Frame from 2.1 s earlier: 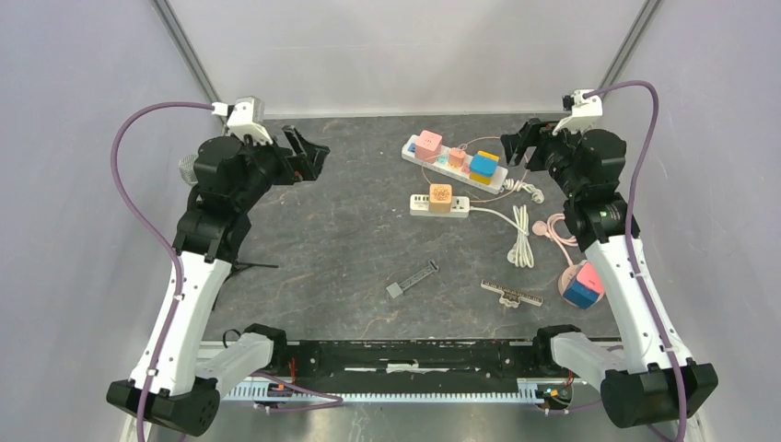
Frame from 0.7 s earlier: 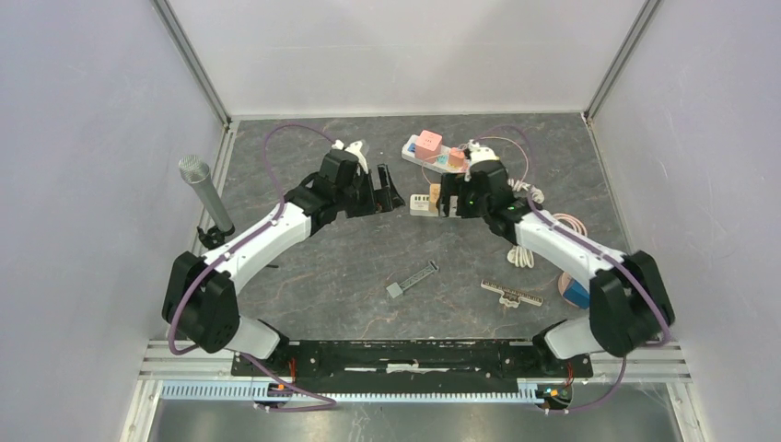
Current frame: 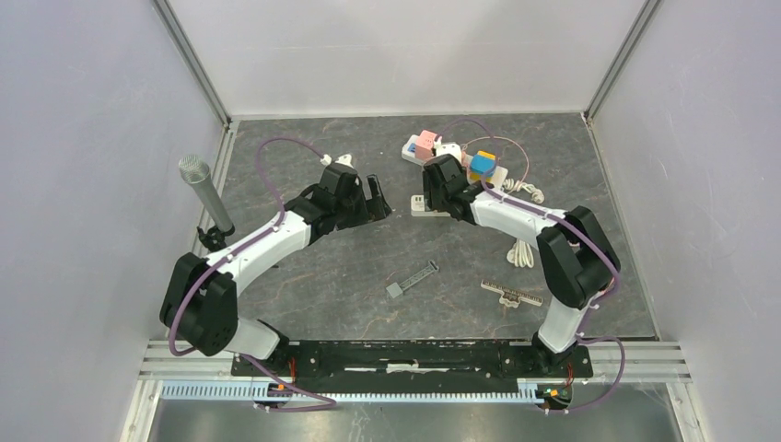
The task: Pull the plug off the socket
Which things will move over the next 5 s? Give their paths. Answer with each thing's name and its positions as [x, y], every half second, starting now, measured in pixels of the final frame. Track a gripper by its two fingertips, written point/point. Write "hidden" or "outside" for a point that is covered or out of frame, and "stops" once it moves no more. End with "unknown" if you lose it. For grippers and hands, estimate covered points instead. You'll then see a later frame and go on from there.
orange cube adapter: hidden hidden hidden hidden hidden hidden hidden [425, 199] [403, 232] [375, 261] [361, 277]
short white power strip: [439, 206] [421, 234] [422, 236] [422, 236] [422, 236] [422, 236] [422, 235] [422, 234] [422, 234] hidden [422, 234]
robot's left gripper: [361, 218]/[389, 210] [369, 234]/[396, 226] [373, 241]/[398, 235] [381, 244]/[398, 240] [383, 241]/[398, 237] [388, 240]/[401, 236] [391, 239]/[402, 236] [383, 236]/[398, 233] [335, 206]/[366, 198] [311, 192]/[346, 181] [301, 193]/[337, 182]
robot's right gripper: [432, 201]/[452, 198] [415, 231]/[435, 225] [412, 235]/[439, 226] [412, 230]/[432, 224] [411, 232]/[431, 225] [412, 231]/[432, 224] [412, 230]/[432, 223] [423, 196]/[445, 192] [400, 233]/[418, 226] [356, 278]/[366, 265] [348, 282]/[365, 262]

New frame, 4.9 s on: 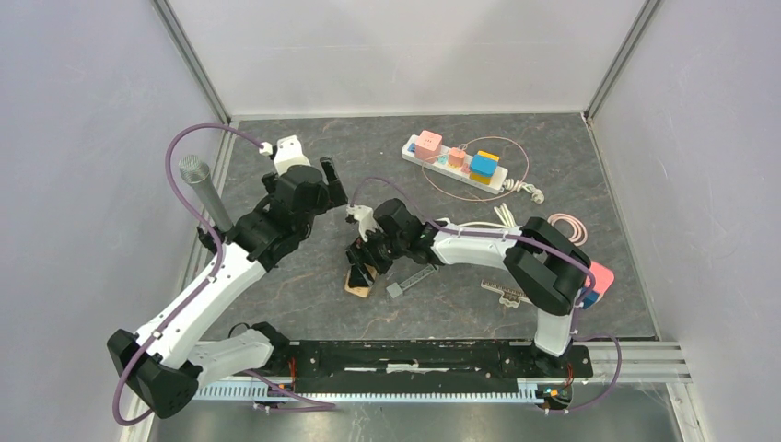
orange cube adapter: [360, 280] [367, 266] stops
blue plug adapter: [483, 166] [483, 166] [483, 166] [483, 166] [483, 166] hidden hidden hidden hidden [456, 155] [454, 154]
yellow cube adapter: [484, 168] [484, 168] [484, 168] [484, 168] [484, 168] hidden [482, 166] [482, 164] [472, 166] [456, 170] [454, 172]
small pink charger plug: [456, 158] [456, 158] [456, 158] [456, 158] [456, 158] [456, 157] [456, 152] [457, 151] [450, 150] [439, 149] [438, 149]
pink cube adapter: [428, 144] [428, 144] [428, 144] [428, 144] [428, 144] [428, 144] [428, 139] [429, 137] [425, 134] [418, 130] [417, 129]
robot's left gripper: [301, 192]/[337, 181] [299, 189]/[336, 179] [318, 185]/[354, 182] [361, 173]/[395, 174] [368, 161]/[399, 160] [358, 161]/[389, 158] [357, 160]/[387, 156] [359, 161]/[389, 157] [373, 162]/[402, 159] [410, 182]/[436, 178] [433, 177]/[452, 171]
robot's right gripper: [350, 284]/[364, 266] [355, 252]/[376, 234] [435, 162]/[469, 161] [479, 163]/[508, 166] [469, 175]/[494, 159] [476, 174]/[489, 155] [479, 155]/[482, 151] [482, 156]/[489, 146] [479, 151]/[480, 150] [456, 154]/[458, 152] [452, 163]/[458, 161]

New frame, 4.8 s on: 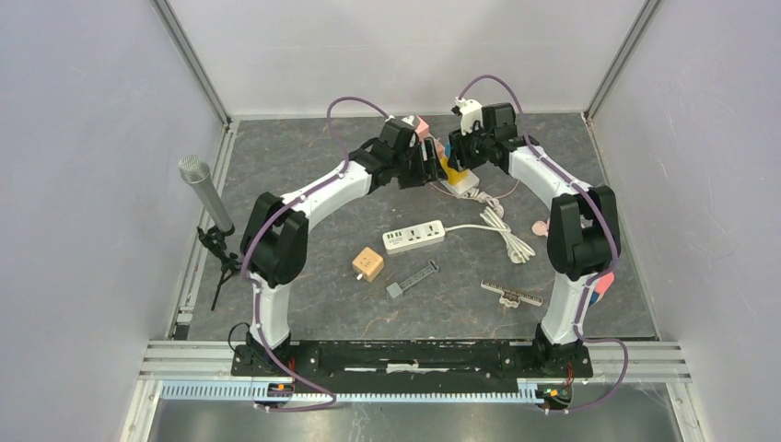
blue plug adapter: [454, 154] [454, 155] [454, 155] [455, 153] [469, 132] [477, 182] [464, 247] [457, 279] [459, 289] stops
robot's left gripper: [426, 182]/[447, 177] [437, 174]/[453, 169] [439, 173]/[449, 169] [440, 174]/[447, 171] [437, 174]/[448, 171] [438, 170]/[461, 169] [392, 182]/[423, 187] [360, 194]/[392, 200] [356, 189]/[389, 191] [346, 165]/[373, 156] [354, 173]/[380, 165]
robot's right gripper: [449, 163]/[460, 158] [454, 163]/[458, 161] [454, 166]/[458, 164] [455, 167]/[459, 166] [463, 139]/[468, 138] [484, 182]/[489, 181] [454, 263]/[457, 262] [456, 298]/[466, 296] [454, 233]/[484, 225] [445, 163]/[474, 154] [439, 173]/[466, 160]

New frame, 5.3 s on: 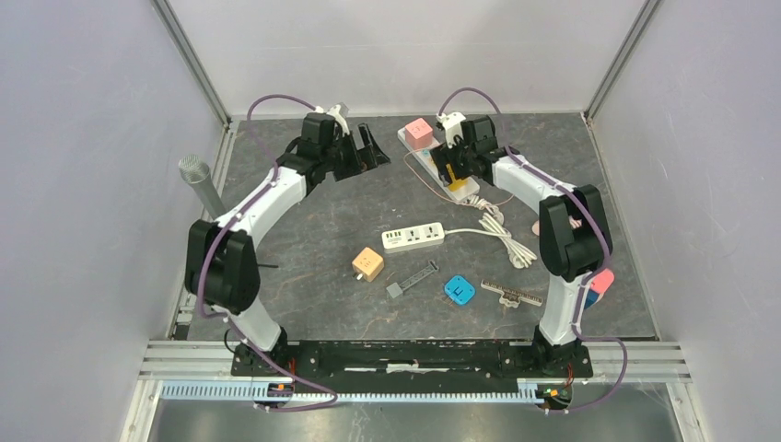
short white power strip: [412, 237] [408, 238] [400, 239] stops
long power strip with coloured sockets: [439, 164] [424, 171] [407, 181] stops
yellow cube adapter: [454, 175] [439, 181] [422, 187] stops
small pink charger plug: hidden [422, 162] [403, 170] stops
pink cube adapter: [419, 133] [401, 140] [378, 151] stops
robot's left gripper: [363, 169]/[388, 160] [364, 168]/[388, 155] [362, 180]/[380, 167] [379, 186]/[394, 175] [387, 185]/[398, 179] [387, 186]/[397, 181] [388, 186]/[397, 182] stops
robot's right gripper: [441, 176]/[464, 163] [432, 181]/[446, 170] [412, 194]/[430, 177] [414, 192]/[429, 178] stops

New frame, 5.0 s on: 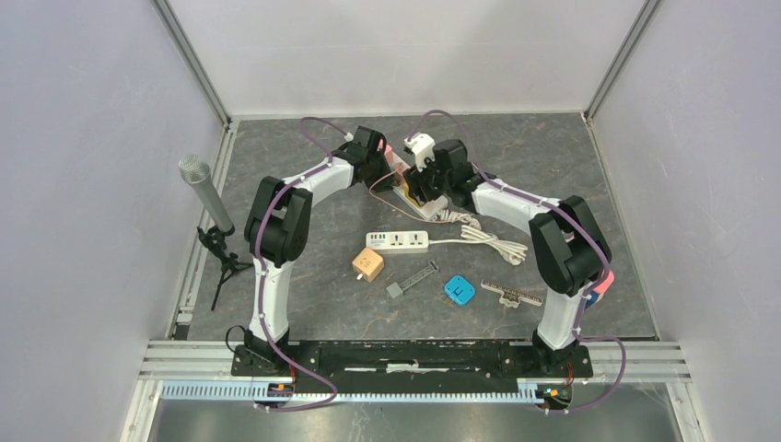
yellow cube adapter: [417, 188] [420, 176] [445, 161] [489, 168] [510, 184] [517, 190] hidden [531, 188] stops
robot's left gripper: [393, 189]/[398, 186] [393, 189]/[398, 186] [388, 191]/[399, 186] [353, 190]/[374, 183] [338, 188]/[362, 180] [316, 168]/[347, 156] [314, 169]/[346, 157] [332, 179]/[363, 166] [342, 186]/[370, 173] [355, 173]/[380, 158] [354, 172]/[374, 159]
robot's right gripper: [410, 193]/[425, 180] [410, 190]/[425, 178] [440, 142]/[460, 134] [495, 157]/[514, 158] [499, 181]/[515, 186] [509, 178]/[533, 187] [472, 161]/[499, 158] [400, 178]/[421, 168] [390, 172]/[405, 163] [388, 175]/[404, 164] [394, 171]/[400, 167]

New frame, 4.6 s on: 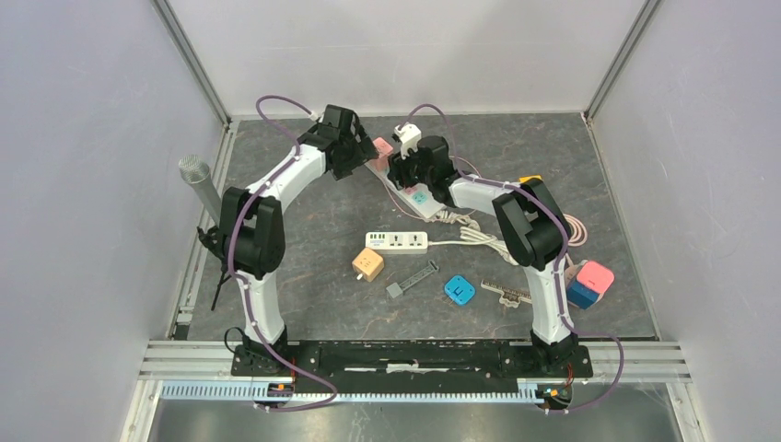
small pink charger plug: hidden hidden hidden hidden hidden hidden [433, 116] [469, 181] stops
robot's left gripper: [352, 171]/[376, 156] [352, 174]/[371, 162] [350, 147]/[373, 132] [363, 166]/[379, 155] [364, 167]/[377, 158] [365, 167]/[378, 159] [359, 171]/[379, 159] [352, 177]/[378, 164] [343, 167]/[371, 153] [330, 167]/[359, 153] [352, 161]/[376, 142]
robot's right gripper: [389, 175]/[402, 167] [394, 171]/[400, 167] [391, 176]/[402, 168] [395, 174]/[401, 169] [394, 175]/[400, 170] [397, 163]/[404, 158] [448, 120]/[456, 118] [469, 167]/[477, 169] [458, 175]/[477, 184] [465, 172]/[488, 179] [456, 163]/[478, 163]

